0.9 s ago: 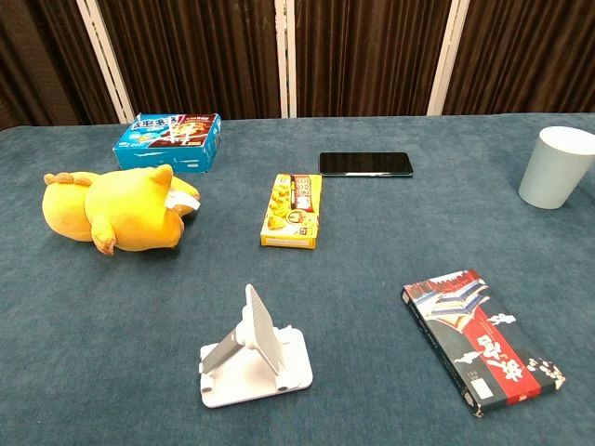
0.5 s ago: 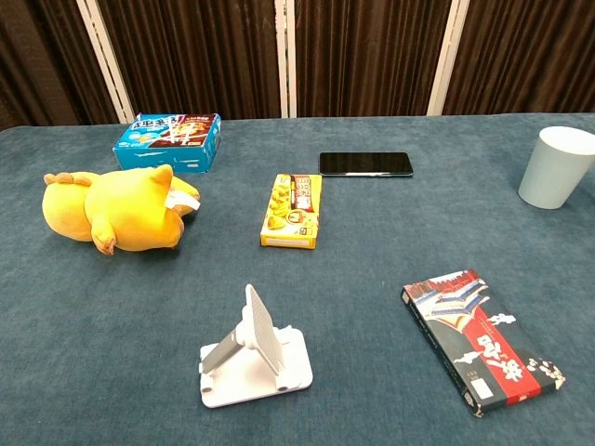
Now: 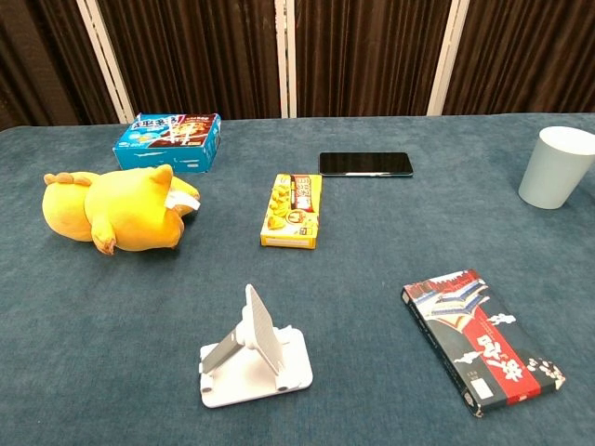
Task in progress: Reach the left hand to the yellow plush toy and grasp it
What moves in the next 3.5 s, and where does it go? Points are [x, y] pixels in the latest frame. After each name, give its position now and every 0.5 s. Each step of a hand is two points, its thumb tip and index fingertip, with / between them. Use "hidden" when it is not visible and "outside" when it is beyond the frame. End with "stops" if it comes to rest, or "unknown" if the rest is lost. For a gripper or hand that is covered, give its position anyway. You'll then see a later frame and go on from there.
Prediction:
yellow plush toy: [120, 210] [120, 210] [120, 210] [121, 210] [128, 213] [144, 214] [130, 213] [103, 201]
left robot hand: outside outside outside [71, 171]/[122, 146] [107, 193]/[154, 168] [139, 207]/[188, 180] [116, 206]/[163, 177] [71, 193]/[112, 160]

